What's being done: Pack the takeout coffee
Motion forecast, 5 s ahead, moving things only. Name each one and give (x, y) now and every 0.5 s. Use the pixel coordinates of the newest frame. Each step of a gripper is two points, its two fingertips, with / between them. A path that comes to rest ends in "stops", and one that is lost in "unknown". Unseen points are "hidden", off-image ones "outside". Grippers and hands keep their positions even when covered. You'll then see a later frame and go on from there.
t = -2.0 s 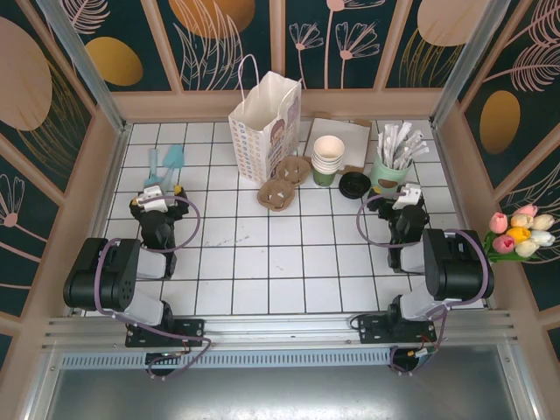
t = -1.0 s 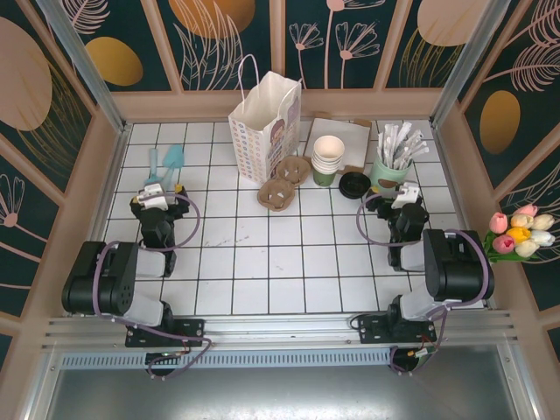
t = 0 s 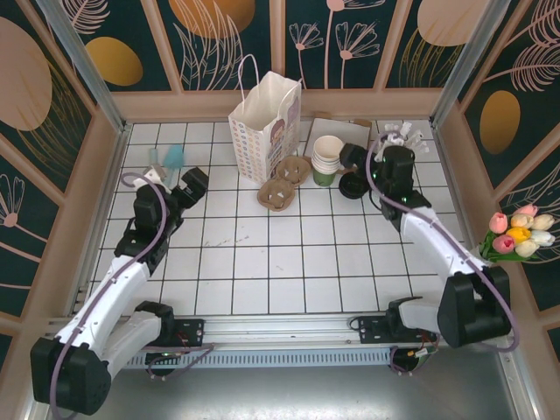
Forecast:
green paper cup: (327, 153) (327, 153) (327, 153) (327, 152) (326, 151) (325, 151) (324, 148) (326, 136) (308, 172) (291, 207) (281, 220)
robot's left gripper: (180, 189)/(200, 172) (213, 201)/(233, 187) (214, 195)/(236, 183) (215, 198)/(238, 185) (214, 199)/(237, 186) (212, 197)/(235, 184) (213, 200)/(236, 186) (214, 200)/(237, 186) (216, 204)/(237, 188) (219, 203)/(239, 187) (211, 224)/(233, 206)
robot's right gripper: (347, 148)/(373, 157) (328, 139)/(352, 149) (336, 142)/(349, 145) (340, 144)/(347, 145) (343, 142)/(343, 143) (340, 145)/(341, 145) (341, 143)/(341, 143) (343, 131)/(343, 131) (344, 128)/(344, 128) (305, 196)/(305, 196) (294, 212)/(294, 212)

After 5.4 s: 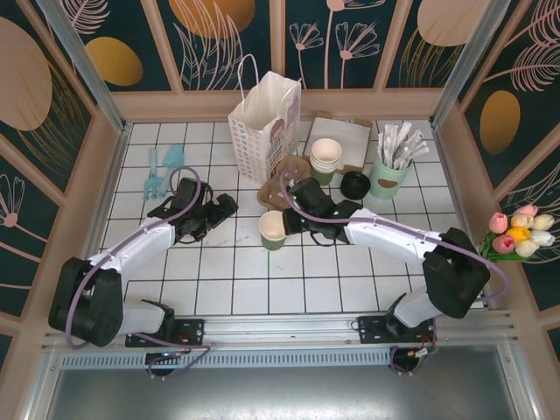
robot's left gripper: (210, 227)/(232, 209) (230, 205)/(247, 192) (241, 210)/(256, 201) stops
robot's right gripper: (287, 219)/(287, 219) (287, 217)/(288, 217) (285, 216)/(290, 215) (282, 208)/(296, 207) (346, 194)/(360, 214) (353, 199)/(355, 223) (354, 191)/(350, 213) (354, 186)/(350, 206) (355, 192)/(353, 201) stops

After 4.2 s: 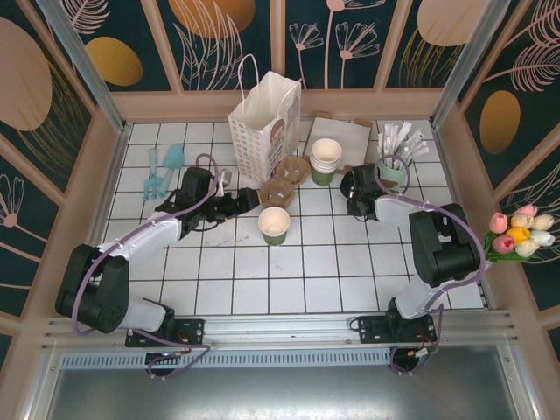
black cup lid: (354, 184) (354, 184) (354, 184) (353, 185) (353, 186) (353, 186) (352, 186) (352, 186) (351, 184) (336, 173) (305, 163)
robot's left gripper: (240, 210)/(259, 201) (240, 210)/(259, 201) (240, 210)/(259, 201) (240, 210)/(259, 201) (239, 210)/(259, 202) (238, 209)/(258, 201) (237, 210)/(258, 202) (236, 211)/(257, 203) (237, 211)/(257, 204) (239, 201)/(259, 198) (244, 174)/(262, 184)
robot's right gripper: (355, 193)/(354, 199) (355, 192)/(354, 198) (355, 196)/(355, 200) (359, 194)/(359, 198) (336, 181)/(349, 188) (339, 185)/(350, 188) (341, 186)/(349, 188) (343, 184)/(345, 185) (343, 182)/(344, 182) (330, 175)/(331, 175) (289, 178)/(290, 177)

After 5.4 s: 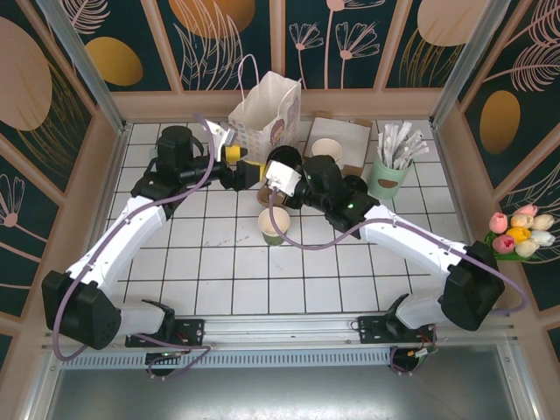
black cup lid: (284, 162) (283, 161) (274, 162) (269, 160) (263, 159) (259, 160) (260, 159) (260, 160) (261, 160) (261, 158) (257, 154)
robot's left gripper: (248, 153)/(265, 167) (247, 152)/(262, 163) (253, 165)/(264, 173) (252, 158)/(259, 163) (250, 156)/(254, 158) (249, 155)/(251, 156) (250, 152)/(253, 154) (252, 153)/(254, 154) (252, 154)/(254, 155) (235, 154)/(248, 165) (178, 144)/(205, 136)
robot's right gripper: (275, 178)/(275, 177) (274, 176)/(274, 176) (267, 178)/(267, 177) (258, 176)/(258, 175) (252, 175)/(253, 174) (249, 182)/(259, 164) (268, 148)/(288, 127) (262, 161)/(269, 153) (263, 160)/(266, 158) (265, 157)/(267, 154) (260, 154)/(263, 149)

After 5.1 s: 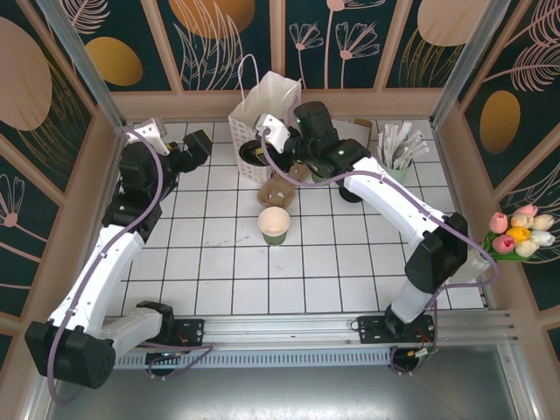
black cup lid: (256, 153) (241, 152) (246, 156) (256, 164) (251, 168) (246, 177) (244, 180) (240, 176) (232, 165) (227, 158) (245, 184)
robot's left gripper: (176, 144)/(203, 133) (179, 140)/(206, 130) (201, 146)/(225, 140) (212, 154)/(228, 154) (224, 163)/(235, 166) (229, 168)/(236, 171) (233, 175)/(234, 176) (230, 172)/(230, 173) (218, 160)/(219, 160) (214, 156)/(214, 156) (226, 179)/(226, 179)
robot's right gripper: (258, 152)/(260, 146) (238, 150)/(239, 144) (249, 154)/(248, 148) (256, 163)/(253, 160) (247, 170)/(245, 168) (243, 175)/(240, 173) (241, 180)/(238, 178) (241, 181)/(236, 177) (249, 188)/(230, 160) (240, 169)/(253, 128) (299, 129)/(330, 134)

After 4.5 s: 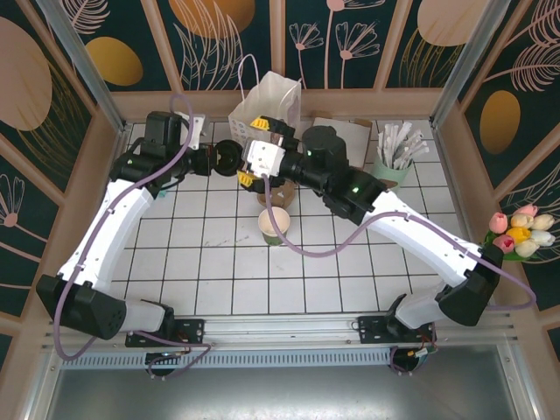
black cup lid: (227, 157) (245, 184) (262, 211) (268, 217) (271, 218) (272, 217) (274, 216) (275, 216) (276, 217) (278, 218) (280, 217)
robot's left gripper: (214, 155)/(214, 155) (225, 178)/(226, 178) (251, 216)/(251, 216) (255, 212)/(255, 212) (257, 216)/(257, 216) (259, 219)/(260, 219) (261, 216)/(261, 216) (262, 217)/(262, 217) (263, 215)/(263, 215) (268, 215)/(268, 215) (268, 215)/(268, 215)
robot's right gripper: (240, 170)/(252, 127) (298, 129)/(330, 132) (303, 197)/(326, 207) (303, 207)/(325, 215) (299, 208)/(319, 217) (294, 213)/(313, 222) (289, 219)/(306, 227) stops

